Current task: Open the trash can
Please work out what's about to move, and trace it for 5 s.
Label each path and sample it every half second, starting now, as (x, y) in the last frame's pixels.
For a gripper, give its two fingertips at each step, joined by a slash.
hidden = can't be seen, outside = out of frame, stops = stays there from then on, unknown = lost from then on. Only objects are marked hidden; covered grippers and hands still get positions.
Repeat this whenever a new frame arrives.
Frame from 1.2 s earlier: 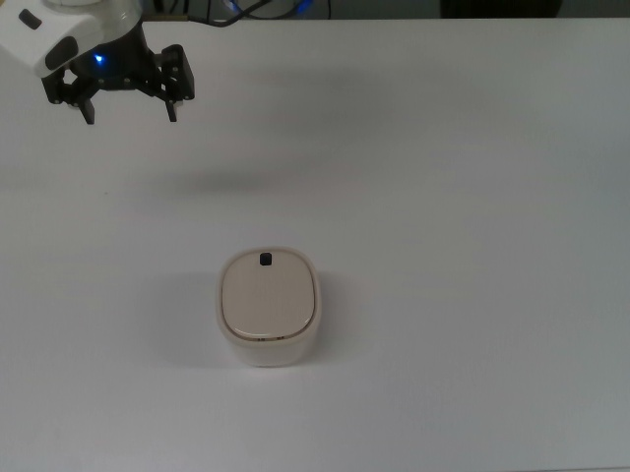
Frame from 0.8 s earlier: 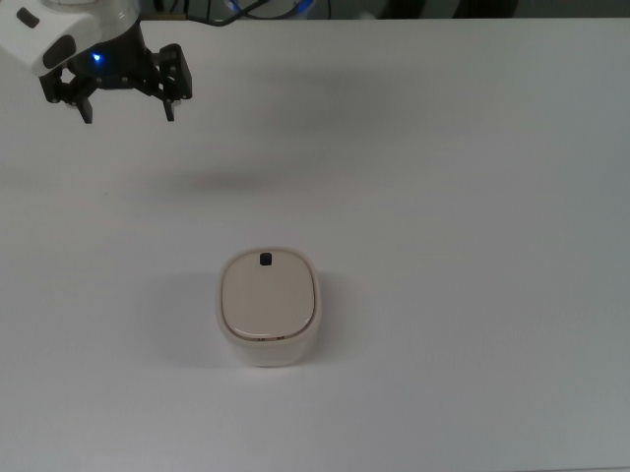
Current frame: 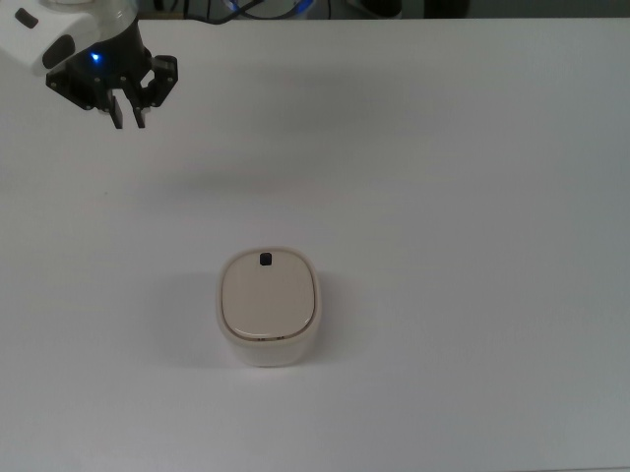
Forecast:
gripper: (119, 123)/(142, 123) (135, 129)/(135, 129) (175, 205)/(176, 205) (259, 264)/(259, 264) (256, 282)/(256, 282) (241, 279)/(242, 279) (149, 182)/(178, 178) (66, 109)/(136, 107) (64, 112)/(144, 110) (71, 124)/(149, 121) (73, 128)/(150, 124)

